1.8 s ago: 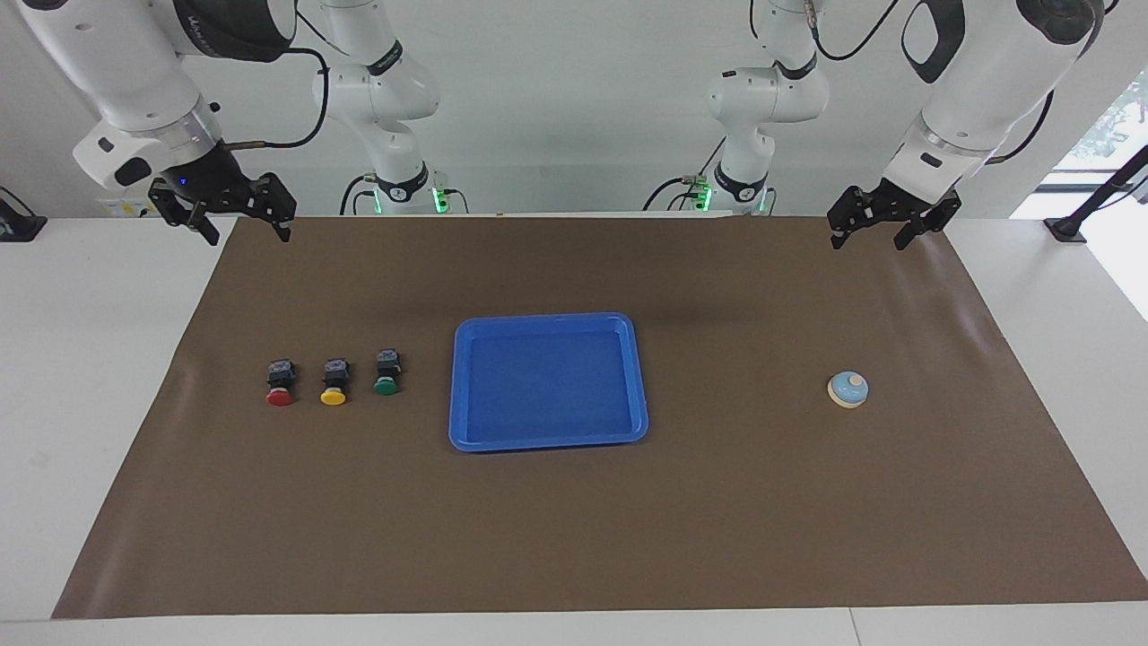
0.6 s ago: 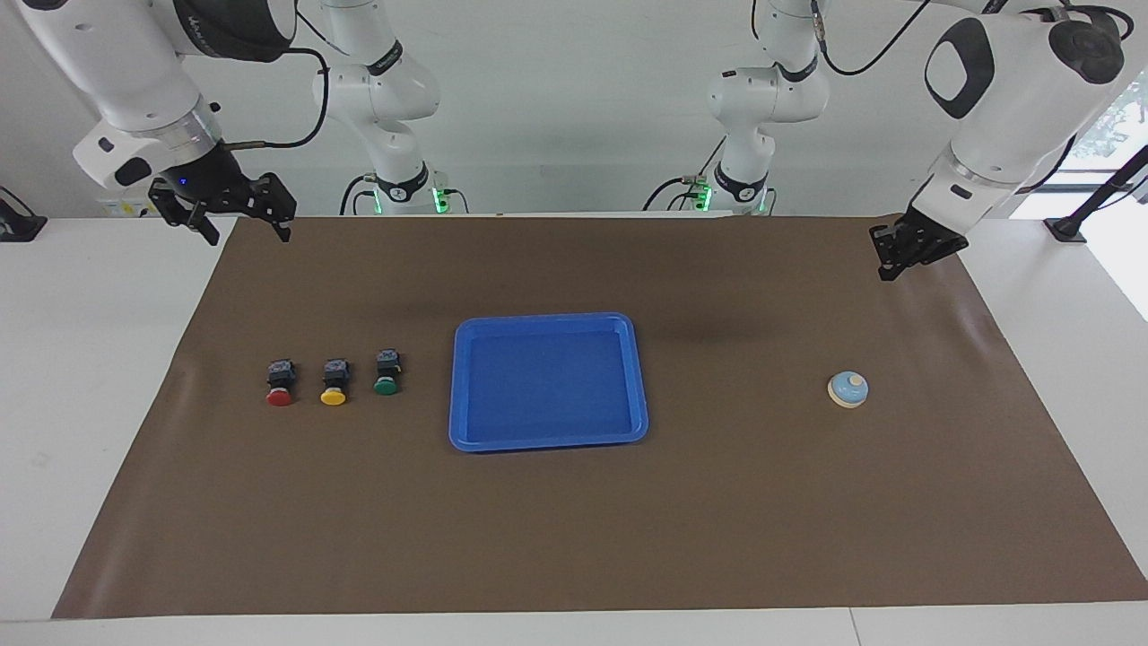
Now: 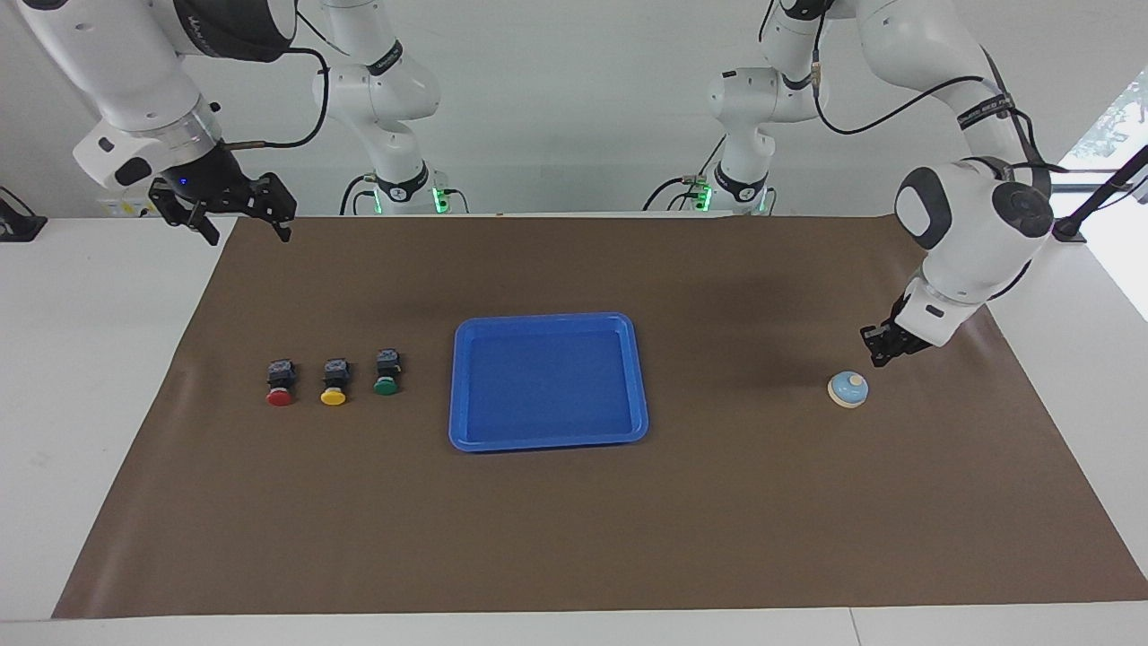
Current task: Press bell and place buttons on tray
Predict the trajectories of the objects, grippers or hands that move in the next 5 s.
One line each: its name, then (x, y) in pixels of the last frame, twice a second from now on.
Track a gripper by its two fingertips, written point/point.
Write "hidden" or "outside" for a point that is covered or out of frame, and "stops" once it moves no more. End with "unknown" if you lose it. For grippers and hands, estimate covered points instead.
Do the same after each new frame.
robot's left gripper: (884, 363)/(885, 363) (863, 374)/(864, 374) (863, 373)/(863, 373) (879, 304)/(900, 303) (859, 240)/(920, 242) stops

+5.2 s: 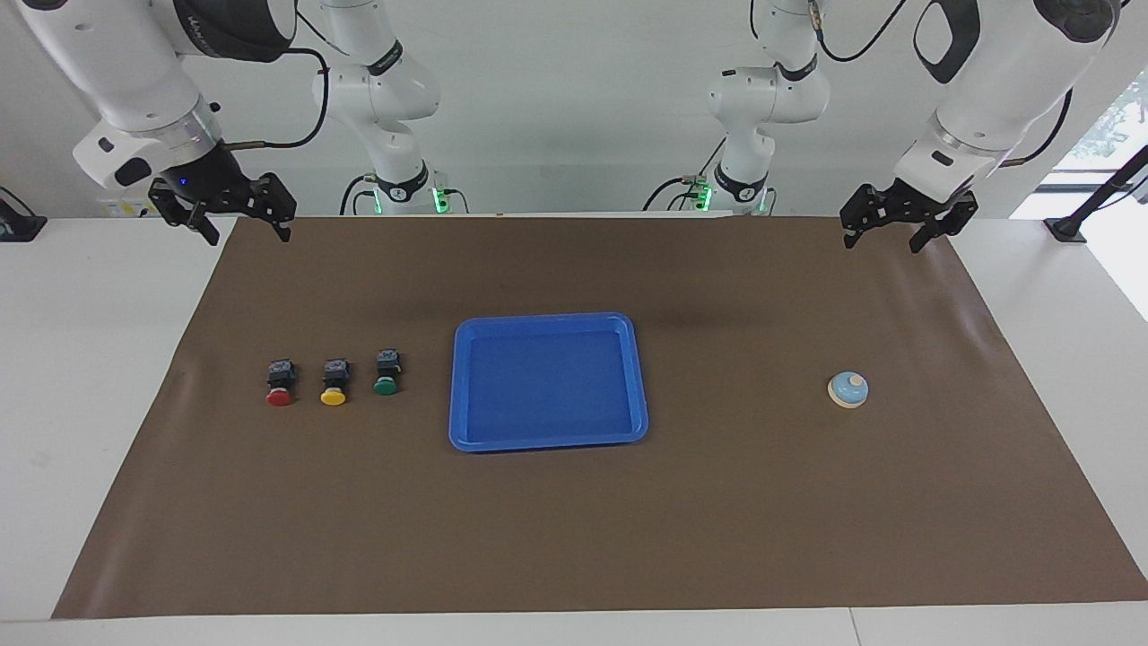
green push button: (387, 371) (387, 371) (387, 371) (387, 371) (387, 371) (387, 371) (387, 371) (386, 372) (420, 369) (507, 364) (576, 374)
robot's right gripper: (216, 239)/(282, 236) (221, 235)/(287, 232) (275, 280)/(341, 275) (332, 358)/(389, 352) (355, 366)/(407, 359) (361, 361)/(411, 354) (367, 367)/(412, 361) (380, 371)/(401, 368) (385, 367)/(408, 363) (513, 353)/(536, 353) (568, 376)/(589, 378)

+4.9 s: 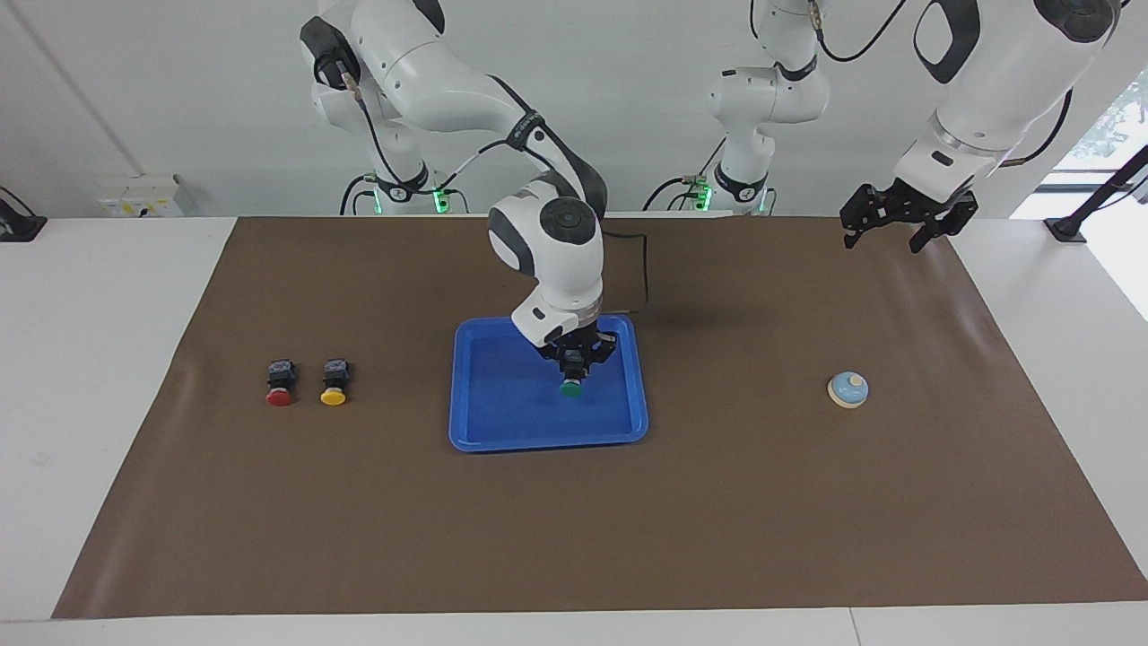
yellow push button: (334, 382) (334, 382) (334, 382) (334, 382) (334, 382) (334, 382) (334, 382) (334, 382) (334, 382) (335, 384) (464, 373)
robot's right gripper: (564, 370)/(585, 371) (576, 371)/(597, 371) (577, 374)/(598, 373) (572, 374)/(604, 373) (483, 380)/(538, 376) (330, 398)/(388, 392) (298, 388)/(351, 380) (312, 379)/(362, 372) (320, 381)/(357, 376) (324, 383)/(346, 379) (450, 368)/(474, 368)

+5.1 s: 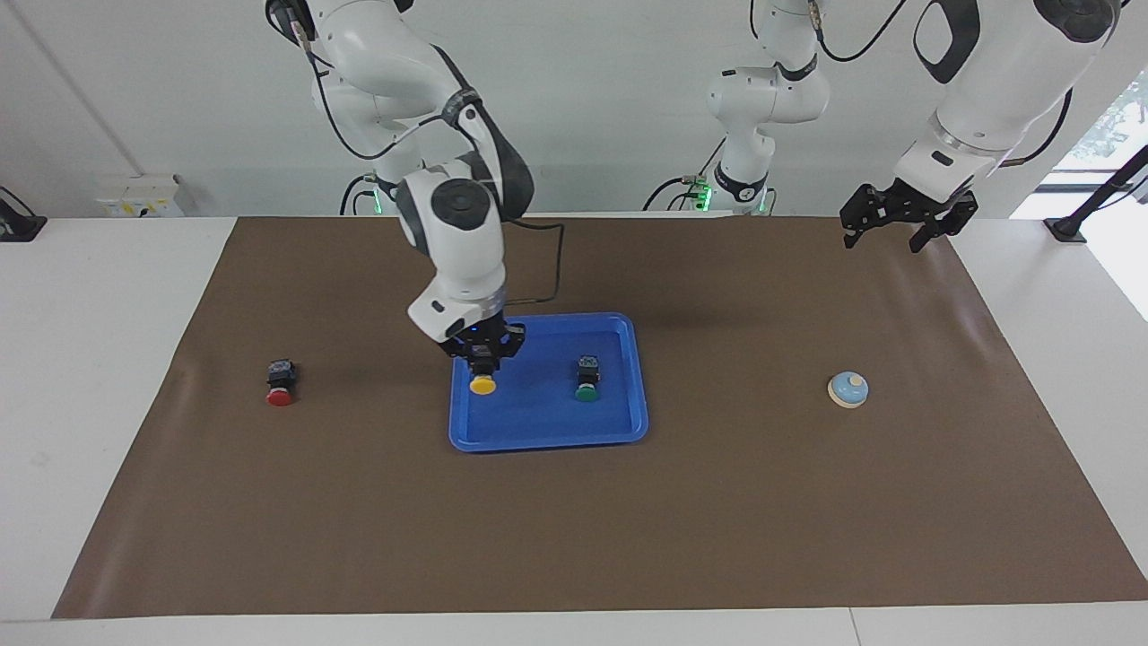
yellow push button: (483, 371) (540, 391) stops
red push button: (280, 382) (280, 382) (280, 382) (280, 382) (280, 382) (280, 382) (280, 382) (280, 382) (285, 384) (429, 375) (491, 383)
robot's right gripper: (471, 367)/(494, 367) (531, 389)/(552, 390) (522, 388)/(559, 390) (441, 384)/(496, 383) (286, 400)/(344, 388) (258, 399)/(311, 387) (259, 386)/(311, 374) (259, 380)/(306, 369) (276, 382)/(298, 375) (419, 368)/(442, 366) (491, 377)/(513, 378)

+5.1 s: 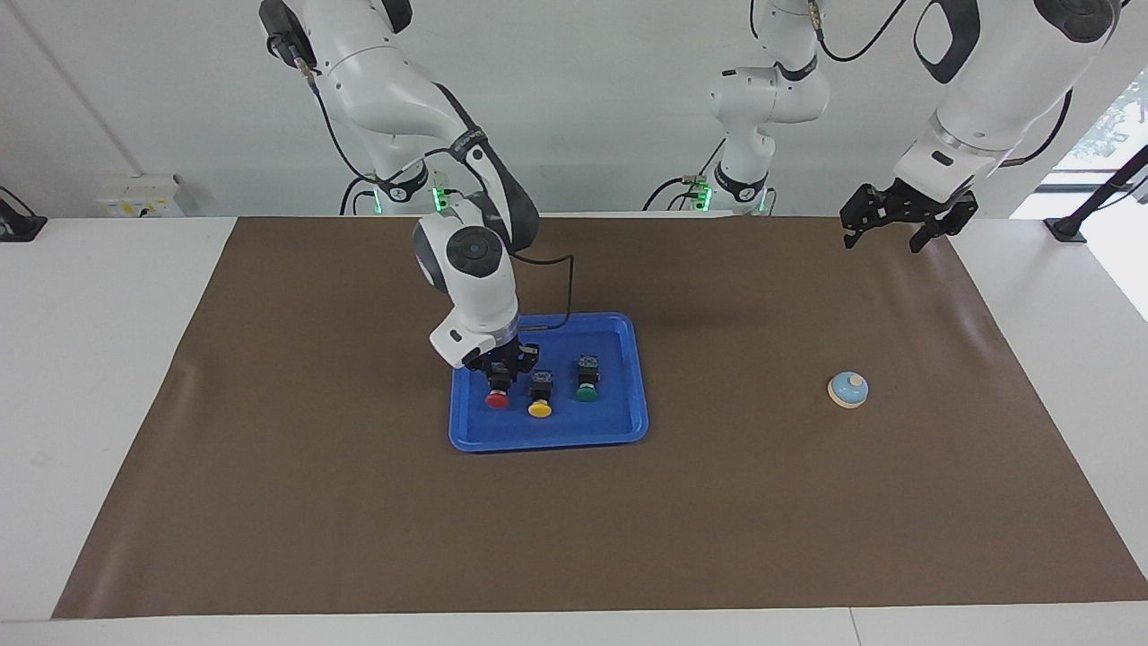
robot's right gripper: (491, 378)/(512, 379) (488, 378)/(515, 380) (431, 355)/(485, 356) (304, 306)/(366, 304) (274, 277)/(338, 275) (240, 267)/(305, 263) (233, 255)/(299, 251) stops

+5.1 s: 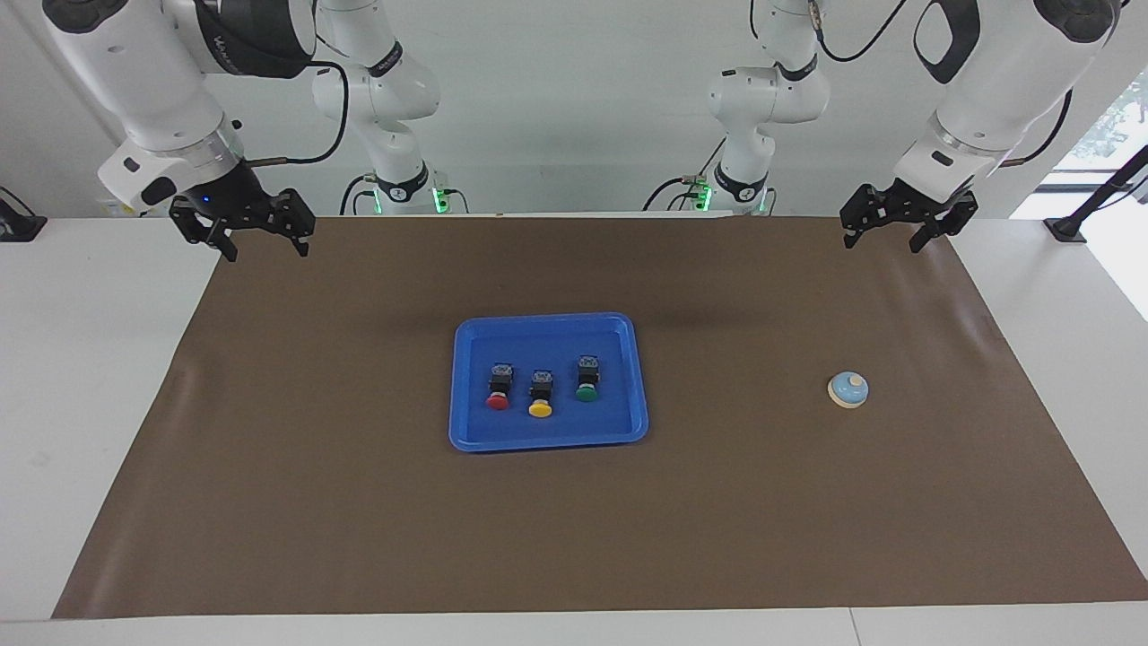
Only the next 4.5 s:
robot's left gripper: (855, 242)/(916, 244) (857, 246)/(909, 247) (886, 297)/(887, 297) (869, 368)/(869, 368) (861, 377)/(861, 377) (861, 366)/(864, 366) (845, 288)/(894, 289) (859, 277)/(918, 278) stops

